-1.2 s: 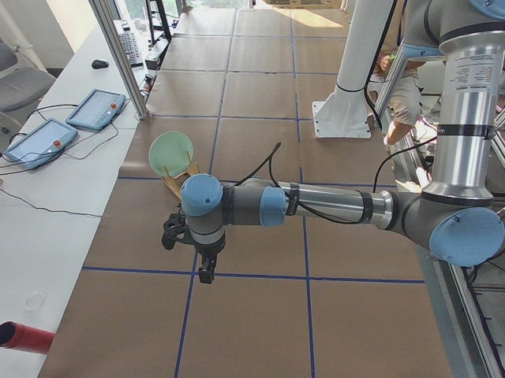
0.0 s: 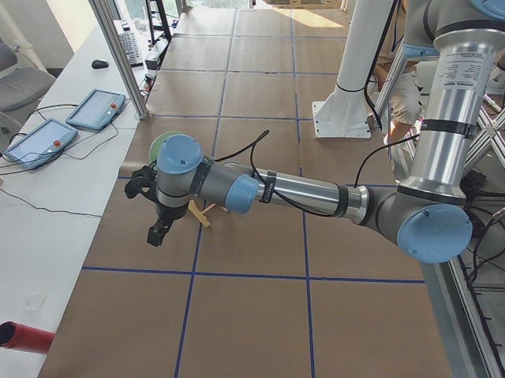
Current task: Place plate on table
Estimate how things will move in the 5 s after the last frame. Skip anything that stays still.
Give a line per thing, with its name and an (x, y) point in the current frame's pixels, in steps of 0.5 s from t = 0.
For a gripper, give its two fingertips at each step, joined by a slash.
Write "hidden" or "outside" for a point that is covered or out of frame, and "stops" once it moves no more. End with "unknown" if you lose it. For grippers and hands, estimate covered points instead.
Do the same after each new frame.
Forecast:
black robot gripper: (152, 245)/(160, 236) (158, 207)/(164, 200) (164, 170)/(168, 164) (167, 157)/(172, 152) (170, 150)/(175, 147) (166, 143)/(171, 140) (163, 137)/(167, 134) (167, 139)/(172, 136) (171, 140)/(176, 137) (169, 143)/(173, 140) (166, 144)/(170, 141)

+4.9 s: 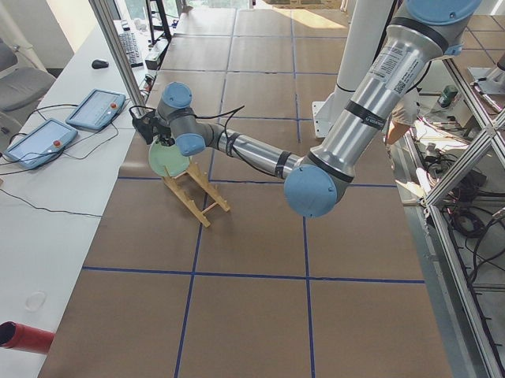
pale green plate: (171, 154) (169, 153) (171, 134) (184, 111) (217, 112) (241, 133) (259, 150) stops
black robot gripper: (166, 145)/(170, 142) (165, 141)/(168, 138) (165, 119)/(168, 117) (173, 95)/(176, 92) (207, 96)/(209, 94) (231, 119)/(233, 116) (247, 135)/(247, 131) (231, 127)/(232, 124) (210, 141)/(212, 139) (176, 203)/(183, 204) (168, 257)/(176, 257)

